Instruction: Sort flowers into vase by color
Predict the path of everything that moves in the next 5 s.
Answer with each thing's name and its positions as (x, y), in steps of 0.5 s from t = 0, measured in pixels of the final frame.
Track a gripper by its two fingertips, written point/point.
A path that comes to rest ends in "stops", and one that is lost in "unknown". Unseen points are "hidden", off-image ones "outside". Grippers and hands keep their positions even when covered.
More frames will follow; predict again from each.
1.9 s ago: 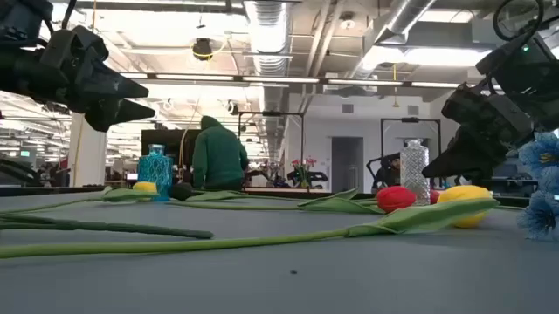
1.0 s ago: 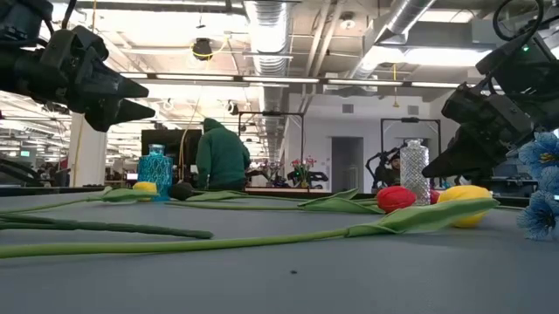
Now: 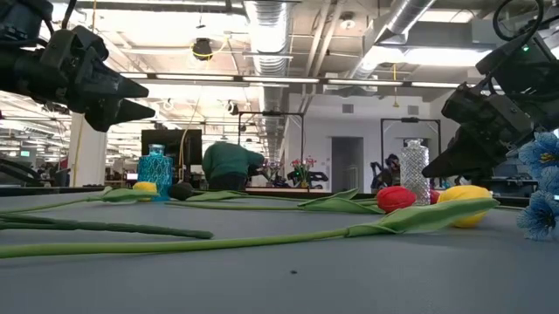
blue flower bunch: (542, 185) (542, 185) (542, 185) (542, 185) (542, 185) (542, 185) (538, 183) (512, 185) (472, 70) hidden hidden
yellow tulip: (332, 230) (332, 230) (332, 230) (332, 230) (332, 230) (332, 230) (332, 230) (327, 229) (309, 227) (314, 234) (310, 231)
robot's left gripper: (153, 114)/(147, 97) (152, 117)/(153, 88) (158, 78)/(156, 49) (162, 86)/(166, 61) (179, 68)/(178, 46) (206, 77)/(208, 60) (210, 83)/(211, 67) (210, 84)/(208, 68) (209, 84)/(208, 69) (208, 90)/(205, 77) (163, 105)/(176, 103)
robot's right gripper: (421, 173)/(420, 175) (418, 169)/(417, 171) (385, 68)/(382, 72) (426, 84)/(419, 86) outside/(543, 154) outside outside outside (498, 127)/(494, 128) outside outside

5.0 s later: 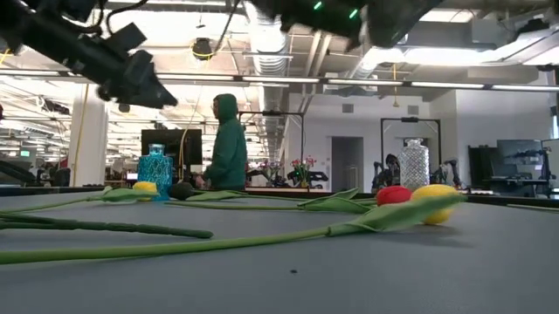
blue flower bunch: hidden (202, 25) (191, 52) (186, 60) (182, 75) (176, 92) (178, 103) stops
robot's left gripper: (163, 105)/(176, 103) (111, 104)/(136, 108) (106, 108)/(130, 115) (106, 109)/(131, 115) (106, 109)/(131, 115) (108, 110)/(132, 116) (125, 127)/(145, 126) (111, 134)/(122, 116) (39, 112)/(41, 75) (69, 28)/outside (16, 151)/outside
robot's right gripper: outside (189, 51)/(190, 52) (177, 82)/(178, 83) (172, 93)/(174, 94) (167, 103)/(172, 107) (160, 116)/(175, 126) (204, 97)/(212, 116) (285, 46)/(280, 71) (340, 41)/(326, 68) (367, 8)/(343, 43) (360, 44)/(335, 75)

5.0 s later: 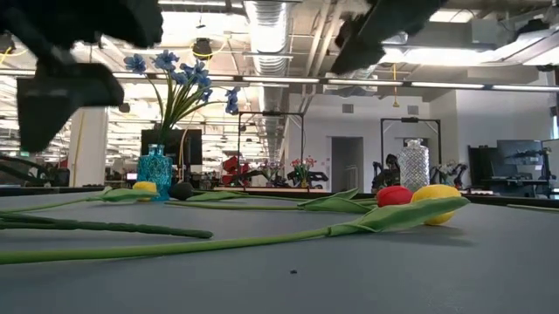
blue flower bunch: (61, 224) (61, 224) (63, 223) (58, 130) (57, 126) (57, 116) (57, 98) (57, 96) (62, 98) (92, 31) hidden
robot's left gripper: (16, 151)/outside (9, 203)/outside outside (60, 128)/(58, 127) (89, 124)/(89, 124) (81, 139)/(81, 139) (123, 108)/(123, 108) (131, 97)/(131, 97) (156, 112)/(158, 88) (230, 49)/(229, 27) (240, 11)/outside
robot's right gripper: (360, 44)/(335, 75) (339, 95)/(320, 118) (343, 97)/(325, 115) (371, 68)/(353, 76) (337, 53)/(323, 63) (298, 44)/(289, 45) (228, 72)/(225, 56) (221, 117)/(218, 98) (225, 124)/(225, 123) (267, 94)/(266, 94) outside

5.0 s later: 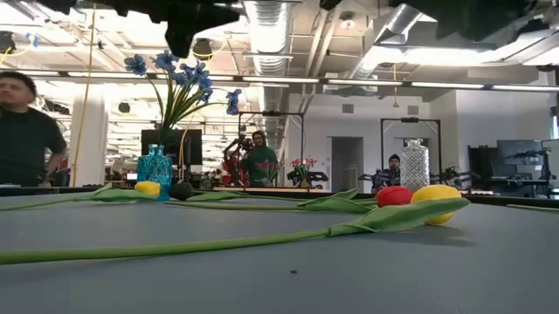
blue flower bunch: hidden hidden hidden hidden hidden hidden hidden (155, 9) (156, 14) (163, 44) (167, 64)
robot's left gripper: (240, 11)/outside outside outside outside outside outside outside outside (156, 10)/(156, 10) (164, 75)/(164, 75) (168, 92)/(168, 92)
robot's right gripper: outside outside outside outside outside outside/(274, 7) (306, 29)/(295, 52) (311, 44)/(300, 65) (311, 43)/(300, 66) (328, 27)/(310, 59) (329, 27)/(311, 58)

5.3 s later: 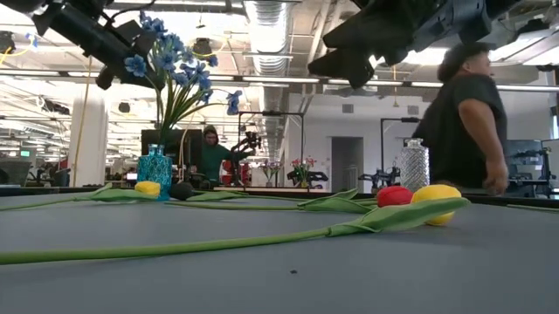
blue flower bunch: (166, 66) (162, 77) (162, 86) (162, 96) (162, 101) stops
robot's left gripper: (163, 86)/(163, 86) (160, 99)/(160, 99) (158, 125)/(158, 125) (155, 129)/(159, 127) (143, 130)/(150, 125) (141, 104)/(145, 94) (113, 89)/(115, 73) (93, 95)/(90, 80) (99, 121)/(91, 109) (107, 114)/(98, 103) (115, 110)/(105, 99)
robot's right gripper: (325, 41)/(310, 69) (324, 46)/(311, 73) (324, 46)/(311, 73) (324, 46)/(311, 74) (329, 57)/(316, 83) (351, 81)/(334, 107) (427, 74)/(406, 106) (432, 100)/(414, 125) (288, 137)/(296, 149) (272, 186)/(282, 187) (276, 210)/(286, 208)

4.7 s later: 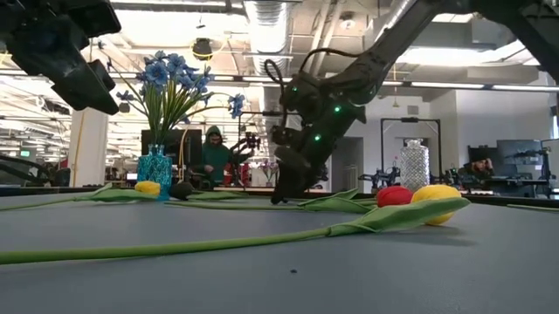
black tulip: (223, 194) (223, 194) (247, 173) (292, 92) (328, 26) (325, 26) (323, 26) (324, 26) hidden hidden (145, 31)
robot's left gripper: (115, 109)/(106, 98) (115, 110)/(105, 99) (114, 110)/(105, 99) (156, 86)/(148, 72) outside outside outside outside outside outside (151, 13)/(151, 13)
robot's right gripper: (272, 204)/(283, 204) (282, 211)/(287, 210) (315, 202)/(315, 202) (331, 114)/(331, 115) outside outside outside outside outside (299, 12)/(288, 35) (298, 20)/(289, 42)

